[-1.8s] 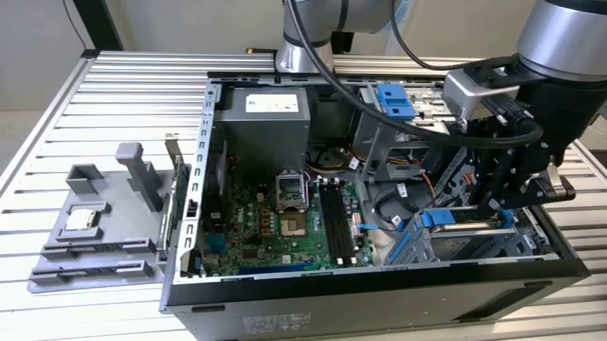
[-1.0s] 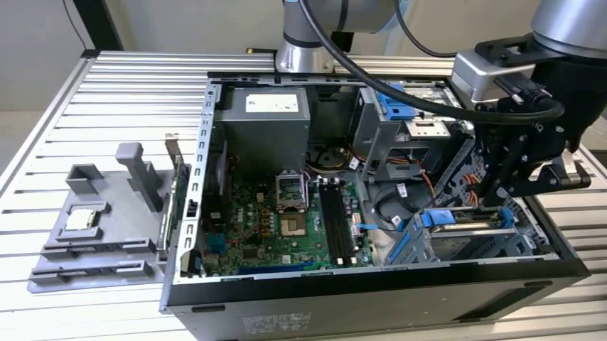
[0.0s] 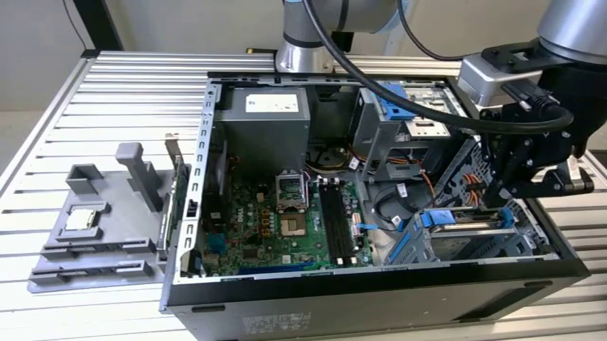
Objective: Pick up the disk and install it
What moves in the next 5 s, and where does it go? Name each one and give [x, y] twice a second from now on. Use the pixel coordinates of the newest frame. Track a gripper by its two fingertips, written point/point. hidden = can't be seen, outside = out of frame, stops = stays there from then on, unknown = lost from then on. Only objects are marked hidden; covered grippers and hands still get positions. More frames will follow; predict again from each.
gripper: [494, 203]/[494, 203] [492, 207]/[492, 207] [488, 211]/[488, 211] [489, 210]/[489, 210] [499, 200]/[499, 200] [500, 195]/[500, 195] [500, 192]/[500, 192] [499, 190]/[499, 190] [495, 182]/[495, 182] [490, 172]/[490, 172] [496, 167]/[496, 167]

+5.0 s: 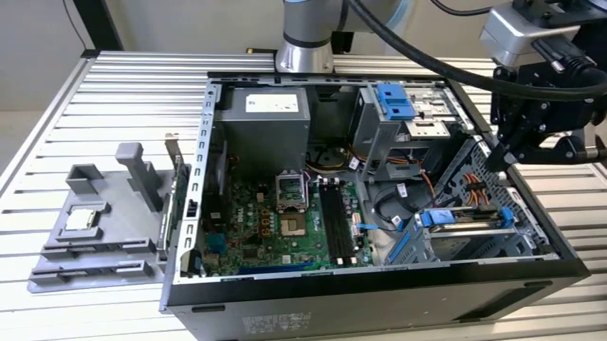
gripper: [496, 167]/[496, 167] [495, 168]/[495, 168] [495, 168]/[495, 168] [495, 168]/[495, 168] [495, 168]/[495, 168] [495, 168]/[495, 168] [500, 175]/[500, 175] [505, 178]/[505, 178] stops

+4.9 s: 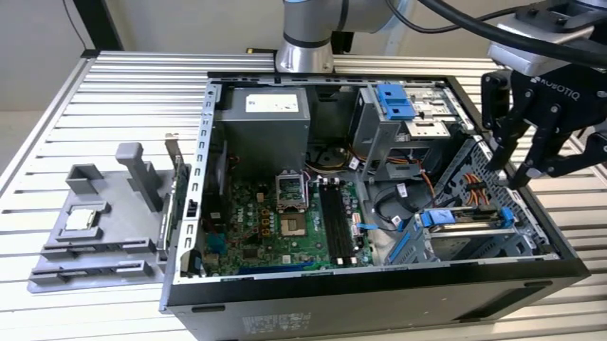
gripper: [506, 177]/[506, 177] [510, 180]/[510, 180] [516, 185]/[516, 185] [513, 178]/[513, 178] [514, 175]/[514, 175] [511, 168]/[511, 168] [505, 162]/[505, 162] [498, 161]/[498, 161] [495, 163]/[495, 163] [496, 163]/[496, 163] [502, 166]/[502, 166]

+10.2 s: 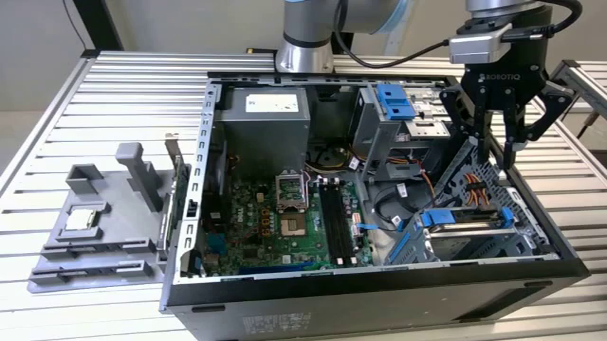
gripper: [497, 164]/[497, 164] [497, 164]/[497, 164] [462, 149]/[538, 161] [463, 149]/[538, 161] [463, 149]/[538, 161] [464, 149]/[539, 161] [464, 149]/[539, 161] [498, 164]/[498, 164] stops

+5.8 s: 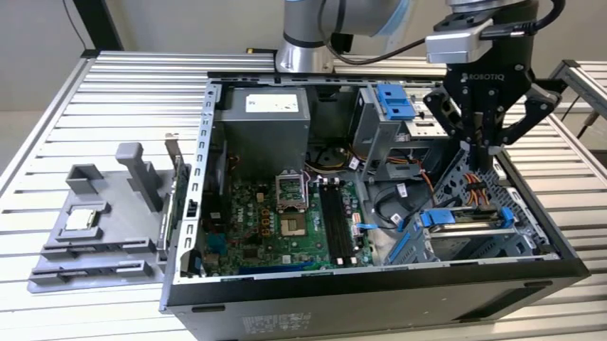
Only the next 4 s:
gripper: [483, 168]/[483, 168] [478, 178]/[478, 178] [465, 177]/[465, 177] [462, 177]/[462, 177] [463, 181]/[463, 181] [464, 183]/[464, 183] [459, 178]/[459, 178] [458, 179]/[458, 179] [459, 184]/[459, 184]

